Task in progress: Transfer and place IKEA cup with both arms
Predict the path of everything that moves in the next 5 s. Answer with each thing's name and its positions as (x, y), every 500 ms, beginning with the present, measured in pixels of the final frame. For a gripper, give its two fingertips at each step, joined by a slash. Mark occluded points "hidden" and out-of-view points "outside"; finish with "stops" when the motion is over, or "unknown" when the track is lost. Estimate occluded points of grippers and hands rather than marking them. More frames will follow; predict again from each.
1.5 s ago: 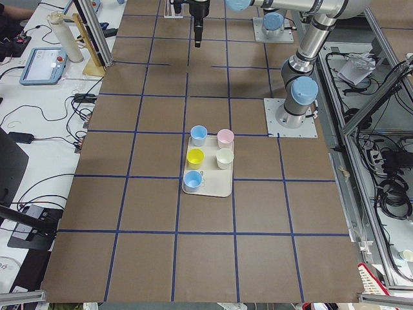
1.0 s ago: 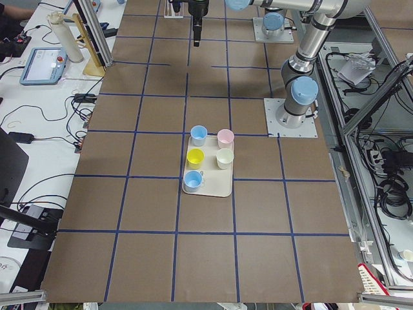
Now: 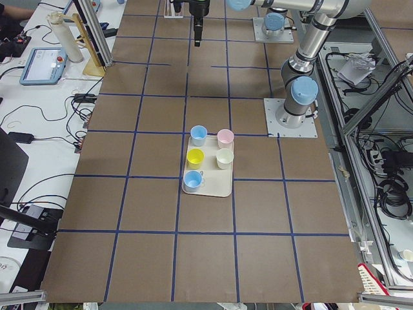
robot's left gripper: (198, 47)/(198, 34) (206, 52)/(205, 36) (211, 65)/(209, 46) (207, 57)/(203, 37) (205, 35)/(200, 16) (204, 21)/(199, 3) (201, 12)/outside (205, 5)/outside (207, 3)/outside (206, 4)/outside (203, 3)/outside

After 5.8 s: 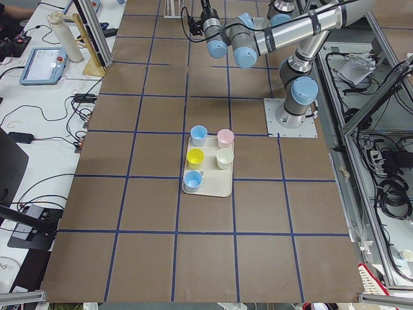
grey cup: hidden hidden hidden hidden hidden (205, 21) (204, 44) (203, 66) (203, 88) (210, 111) (217, 134)
robot's left gripper: (205, 0)/outside outside outside outside (201, 9)/(201, 8) (206, 31)/(206, 30) (205, 62)/(205, 62) (203, 82)/(203, 82) (201, 93)/(201, 92) (202, 112)/(202, 112) (215, 139)/(215, 138)

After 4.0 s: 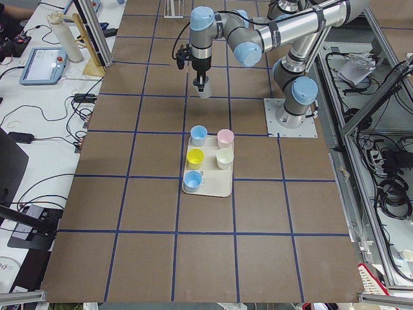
grey cup: (203, 88) (210, 111) (217, 134) (224, 157) (225, 170) (225, 179) (224, 180) stops
robot's left gripper: (201, 93)/(201, 92) (202, 113)/(202, 112) (215, 139)/(215, 138) (225, 160)/(225, 159) (224, 174)/(224, 173) (221, 181)/(221, 180) (219, 188)/(219, 187) (219, 187)/(219, 187) (219, 188)/(219, 187) (219, 190)/(220, 187) (216, 196)/(221, 177)

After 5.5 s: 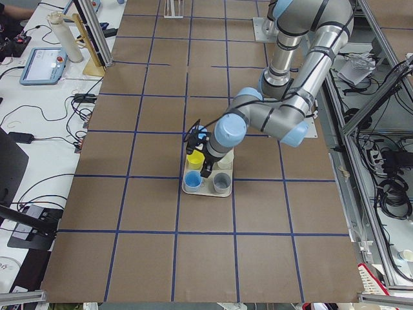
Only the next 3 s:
robot's left gripper: (202, 167)/(207, 146) (198, 112)/(200, 94) (201, 68)/(200, 53) (206, 51)/(205, 38) (208, 51)/(206, 38) (205, 50)/(203, 38) (204, 50)/(202, 38)

